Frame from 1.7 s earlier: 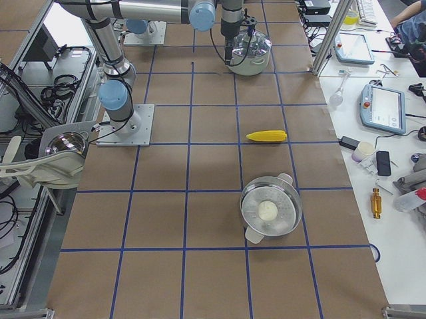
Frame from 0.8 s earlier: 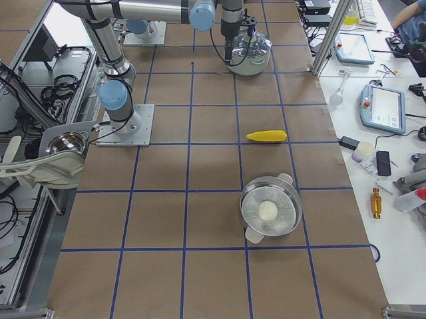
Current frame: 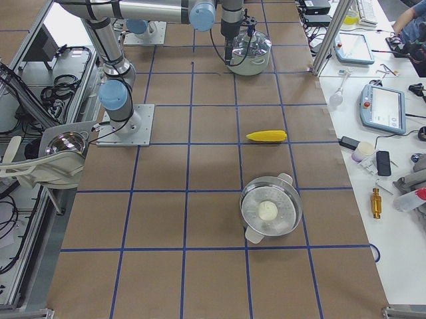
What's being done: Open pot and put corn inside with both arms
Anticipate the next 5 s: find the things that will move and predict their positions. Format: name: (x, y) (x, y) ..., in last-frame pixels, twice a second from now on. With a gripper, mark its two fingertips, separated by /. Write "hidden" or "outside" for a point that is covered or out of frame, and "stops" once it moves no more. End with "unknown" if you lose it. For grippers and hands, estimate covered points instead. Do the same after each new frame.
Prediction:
right gripper: (228, 65)/(228, 60) (230, 66)/(231, 61) (232, 66)/(233, 61) (235, 66)/(235, 62) (235, 66)/(235, 62) (234, 66)/(235, 62) (232, 67)/(233, 62) (235, 72)/(235, 67) (240, 81)/(241, 76) (255, 109)/(255, 102) (260, 125)/(261, 118)
left gripper: outside outside outside outside outside outside outside outside (263, 18)/(262, 13) (260, 27)/(259, 22) (257, 34)/(256, 29)

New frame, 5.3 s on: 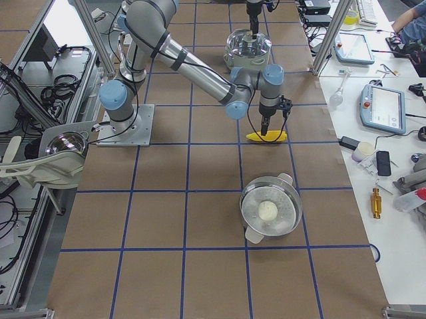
yellow corn cob: (267, 136) (267, 136) (269, 134) (275, 125) (273, 102) (267, 71) (261, 44) (255, 42) (249, 39) (247, 44) (248, 52)
glass pot lid: (248, 43) (248, 43) (248, 43) (249, 41) (248, 34) (245, 23) (243, 14) (242, 15) stops
right gripper: (264, 136)/(264, 128) (264, 139)/(265, 131) (266, 138)/(267, 131) (271, 129)/(272, 123) (270, 106)/(270, 100) (264, 75)/(264, 69) (257, 48)/(257, 42) (251, 45)/(251, 40) (245, 43)/(245, 37) (246, 42)/(246, 37) (252, 42)/(252, 37)
left gripper: (255, 38)/(254, 33) (252, 39)/(251, 35) (250, 40)/(250, 35) (250, 37)/(250, 33) (249, 30)/(249, 26) (246, 19)/(246, 15) (244, 10)/(244, 6) (242, 12)/(242, 8) stops

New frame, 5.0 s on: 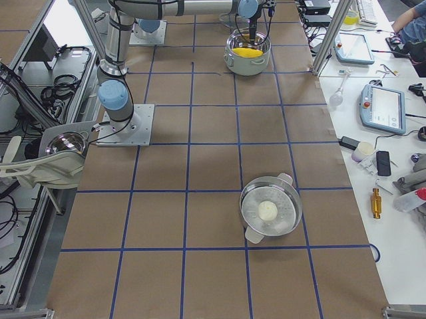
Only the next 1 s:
right gripper: (252, 43)/(252, 37) (245, 52)/(245, 47) (237, 62)/(237, 57)

